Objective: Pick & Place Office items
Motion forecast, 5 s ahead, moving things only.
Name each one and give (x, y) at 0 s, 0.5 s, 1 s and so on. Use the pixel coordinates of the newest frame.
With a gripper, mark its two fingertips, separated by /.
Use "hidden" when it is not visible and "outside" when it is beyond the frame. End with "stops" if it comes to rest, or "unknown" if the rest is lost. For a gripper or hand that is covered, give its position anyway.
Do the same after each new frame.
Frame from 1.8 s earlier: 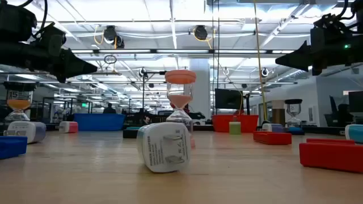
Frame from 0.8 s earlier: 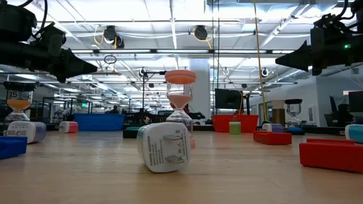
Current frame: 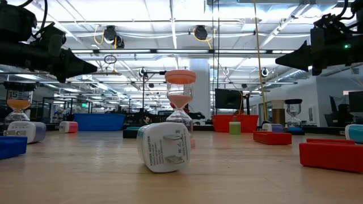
robot's left gripper: (98, 70)/(98, 69) (98, 70)/(98, 69) (98, 70)/(98, 69) (98, 70)/(98, 69) (98, 69)/(98, 68) (101, 58)/(101, 58) (111, 63)/(111, 62) (112, 77)/(113, 77) (99, 93)/(100, 92) (76, 107)/(83, 108) (65, 125)/(75, 126)

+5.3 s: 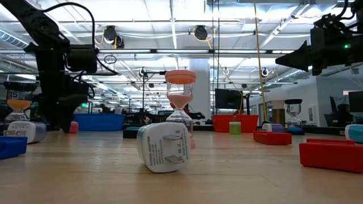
pink and white power adapter: (70, 127) (84, 127) (96, 127) (96, 127) (99, 125) (105, 120) (111, 116) (119, 116) (127, 121) (130, 126) (126, 128)
black hourglass with orange sand: (18, 111) (18, 111) (18, 111) (18, 111) (18, 111) (18, 111) (16, 110) (10, 109) stops
robot's left gripper: (58, 130)/(66, 132) (81, 107)/(81, 107) (90, 98)/(93, 99) (91, 123)/(101, 128) (99, 128)/(105, 130) (120, 116)/(126, 116) (114, 107)/(118, 105) (125, 110)/(129, 109) (127, 115)/(131, 115) (137, 123)/(140, 123) (136, 125)/(140, 125)

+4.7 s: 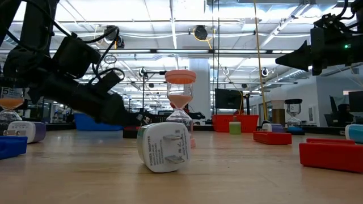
pink and white power adapter: (130, 128) (123, 129) (122, 128) (122, 128) (122, 128) (122, 128) (122, 127) (120, 122) (107, 110) (94, 98) (95, 98)
robot's left gripper: (136, 125)/(140, 126) (137, 124)/(140, 124) (132, 109)/(138, 106) (122, 97)/(130, 94) (119, 123)/(127, 124) (120, 126)/(126, 127) (120, 127)/(124, 127) (118, 120)/(122, 120) (106, 91)/(111, 89) (84, 87)/(91, 86) (94, 97)/(101, 96)

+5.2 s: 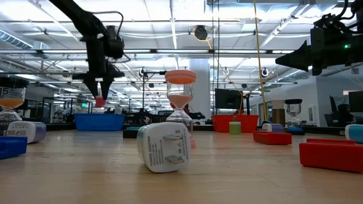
robot's left gripper: (97, 101)/(104, 101) (90, 117)/(97, 118) (90, 123)/(97, 124) (89, 123)/(96, 123) (88, 112)/(101, 113) (105, 105)/(107, 105) (108, 110)/(108, 110) (109, 117)/(109, 118) (108, 117)/(109, 117) (136, 87)/(136, 87) (146, 72)/(146, 71)

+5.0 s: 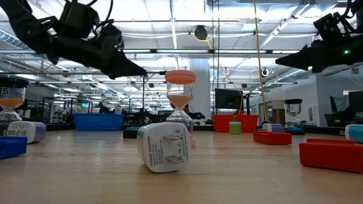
black hourglass with blue sand: (294, 117) (294, 117) (294, 117) (294, 117) (294, 117) (294, 117) (294, 117) (293, 117) (269, 93) (251, 101) (242, 108)
robot's left gripper: (146, 72)/(146, 71) (146, 71)/(146, 70) (148, 61)/(148, 61) (137, 64)/(137, 63) stops
robot's right gripper: (279, 69)/(279, 69) (278, 62)/(278, 62) (279, 34)/(279, 34) (272, 43)/(274, 44) (282, 71)/(290, 72) (285, 89)/(298, 88) (287, 100)/(302, 98) (288, 106)/(298, 105) (265, 82)/(274, 84) (238, 86)/(246, 86) (238, 101)/(245, 100)

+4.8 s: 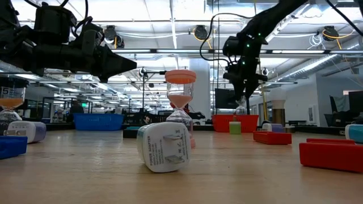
black hourglass with blue sand: (241, 105) (242, 112) (242, 116) hidden hidden hidden hidden hidden hidden hidden hidden
robot's left gripper: (137, 65)/(137, 64) (137, 65)/(137, 64) (137, 65)/(137, 64) (137, 65)/(137, 64) (137, 65)/(137, 64) (137, 64)/(137, 62) (146, 78)/(146, 77) (136, 100)/(141, 98) (129, 125)/(146, 123) (121, 129)/(136, 131) (125, 129)/(139, 131)
robot's right gripper: (238, 98)/(246, 97) (238, 106)/(245, 105) (239, 107)/(246, 106) (239, 108)/(248, 106) (236, 81)/(246, 80) (232, 67)/(233, 67) (226, 68)/(226, 68) (226, 59)/(226, 59) stops

